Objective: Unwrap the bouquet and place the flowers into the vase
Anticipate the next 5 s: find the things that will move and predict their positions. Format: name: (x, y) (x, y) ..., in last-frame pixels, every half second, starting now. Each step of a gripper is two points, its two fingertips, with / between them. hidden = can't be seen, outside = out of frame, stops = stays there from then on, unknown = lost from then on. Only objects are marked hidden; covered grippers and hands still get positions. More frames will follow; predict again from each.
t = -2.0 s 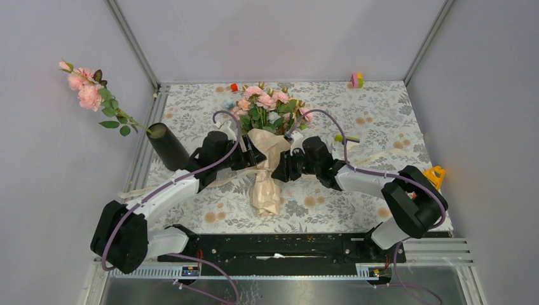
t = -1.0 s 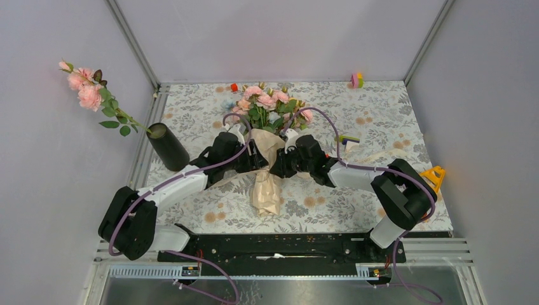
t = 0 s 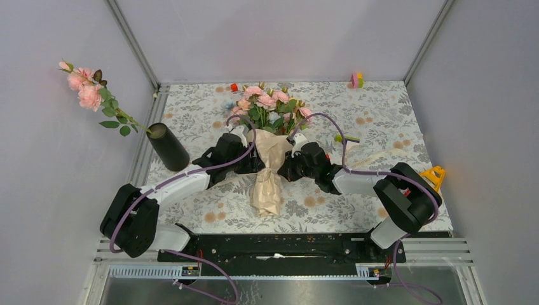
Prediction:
robot's left gripper: (254, 166)/(264, 165) (265, 160)/(274, 162) (266, 164)/(272, 166) (265, 164)/(271, 166) (267, 167)/(271, 167) (267, 166)/(267, 167) (263, 164)/(263, 164) (250, 166)/(250, 166) (243, 168)/(243, 168) (237, 168)/(242, 167) (239, 163)/(257, 163)
robot's right gripper: (278, 171)/(278, 171) (280, 173)/(280, 173) (279, 172)/(279, 172) (279, 172)/(279, 172) (279, 172)/(279, 172) (280, 172)/(280, 172) (283, 172)/(283, 172) (284, 172)/(284, 172) (286, 175)/(286, 175) (288, 175)/(291, 174) (282, 173)/(289, 169)

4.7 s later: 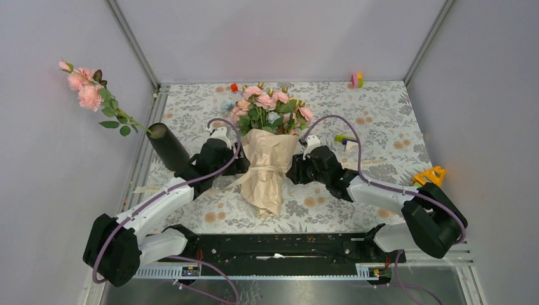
robot's left gripper: (233, 164)/(249, 162) (247, 165)/(265, 168) (253, 166)/(262, 168) (256, 164)/(257, 164) (255, 164)/(255, 164) (255, 163)/(255, 163) (252, 165)/(252, 165) (237, 168)/(237, 168) (228, 175)/(228, 175) (218, 174)/(230, 168) (232, 167)/(249, 164)
robot's right gripper: (287, 174)/(294, 171) (279, 167)/(287, 164) (278, 167)/(286, 164) (275, 164)/(282, 161) (270, 163)/(275, 161) (266, 167)/(271, 166) (272, 165)/(272, 165) (285, 172)/(285, 172) (294, 178)/(294, 178) (296, 174)/(302, 173) (285, 166)/(294, 163)

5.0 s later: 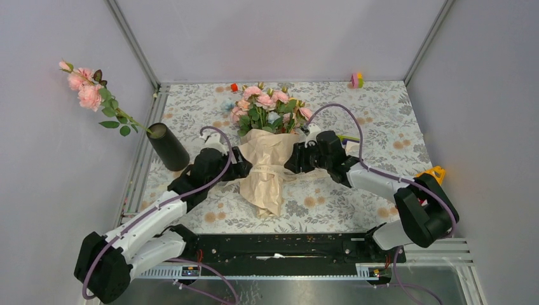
robot's left gripper: (233, 167)/(250, 164) (247, 165)/(264, 167) (250, 167)/(263, 168) (250, 168)/(263, 169) (254, 169)/(259, 169) (253, 165)/(253, 165) (243, 161)/(243, 161) (217, 162)/(217, 162) (200, 159)/(200, 159) (180, 162)/(180, 162) (174, 167)/(184, 163)
robot's right gripper: (285, 165)/(293, 163) (276, 163)/(282, 160) (275, 166)/(278, 164) (273, 168)/(277, 166) (275, 168)/(275, 168) (281, 169)/(281, 169) (291, 168)/(291, 168) (309, 169)/(309, 169) (325, 171)/(325, 171) (328, 174)/(330, 174) (303, 165)/(318, 163)

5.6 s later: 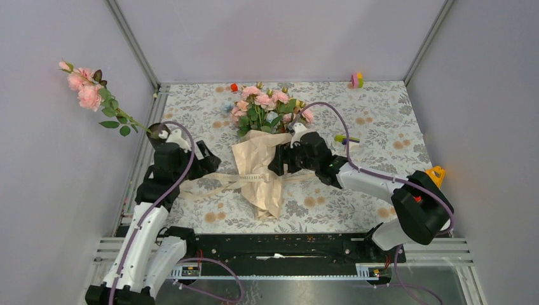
cream ribbon: (257, 179) (257, 179) (257, 179) (258, 178) (262, 175) (266, 172) (269, 172) (274, 173) (278, 174) (273, 179) (271, 179)
robot's left gripper: (200, 166)/(219, 159) (233, 175)/(252, 169) (240, 178)/(254, 173) (243, 180)/(250, 177) (240, 180)/(252, 176) (236, 183)/(253, 178) (241, 182)/(253, 177) (243, 185)/(247, 183) (236, 180)/(236, 180) (203, 166)/(203, 166) (164, 160)/(164, 160)
robot's right gripper: (269, 166)/(283, 161) (265, 166)/(281, 163) (266, 167)/(280, 165) (272, 170)/(276, 170) (279, 167)/(279, 167) (295, 161)/(295, 161) (303, 162)/(303, 162) (314, 158)/(314, 158) (335, 152)/(335, 152) (369, 142)/(369, 142) (388, 149)/(388, 149)

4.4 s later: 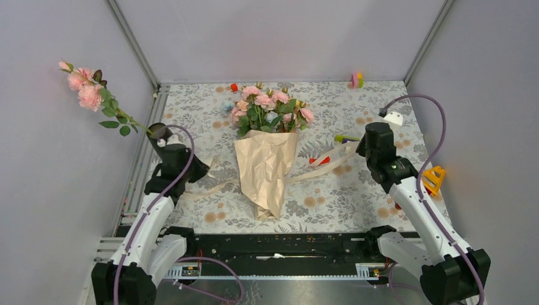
bunch of pink flowers: (270, 118) (270, 118) (270, 118) (270, 118) (270, 118) (270, 118) (269, 115) (267, 110) (265, 104) stops
tan wrapping paper: (266, 169) (266, 169) (266, 169) (266, 169) (266, 169) (266, 169) (266, 166) (268, 158) (273, 149) stops
robot's left gripper: (208, 167)/(208, 167) (169, 159)/(169, 159) (141, 180)/(160, 158) (151, 165)/(175, 150) (206, 162)/(229, 156) (238, 176)/(254, 169) (246, 182)/(253, 179) (259, 177)/(264, 175) (256, 172)/(268, 168) (230, 167)/(249, 161) (206, 156)/(227, 150)
robot's right gripper: (366, 141)/(366, 141) (388, 148)/(388, 148) (379, 141)/(398, 156) (343, 136)/(363, 145) (286, 173)/(303, 173) (271, 184)/(288, 185) (267, 179)/(280, 180) (272, 161)/(283, 161) (279, 157)/(294, 154) (276, 163)/(294, 149) (258, 182)/(273, 162)

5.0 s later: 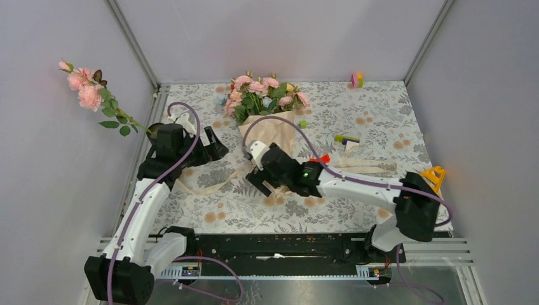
tan wrapping paper: (270, 149) (270, 149) (273, 149) (278, 149) (285, 151) (291, 153) (296, 153) (297, 153) (297, 153) stops
robot's left gripper: (207, 156)/(228, 150) (205, 163)/(225, 157) (204, 163)/(225, 157) (203, 169)/(224, 162) (203, 169)/(224, 162) (208, 166)/(227, 160) (237, 166)/(255, 161) (262, 166)/(279, 162) (263, 167)/(275, 166) (263, 166)/(275, 166) (256, 160)/(276, 160)
robot's right gripper: (260, 183)/(275, 163) (259, 180)/(271, 160) (271, 162)/(276, 155) (310, 150)/(315, 149) (322, 166)/(340, 167) (311, 157)/(330, 156) (290, 178)/(300, 177) (295, 182)/(305, 182) (306, 184)/(313, 184) (336, 178)/(343, 181) (339, 170)/(351, 175)

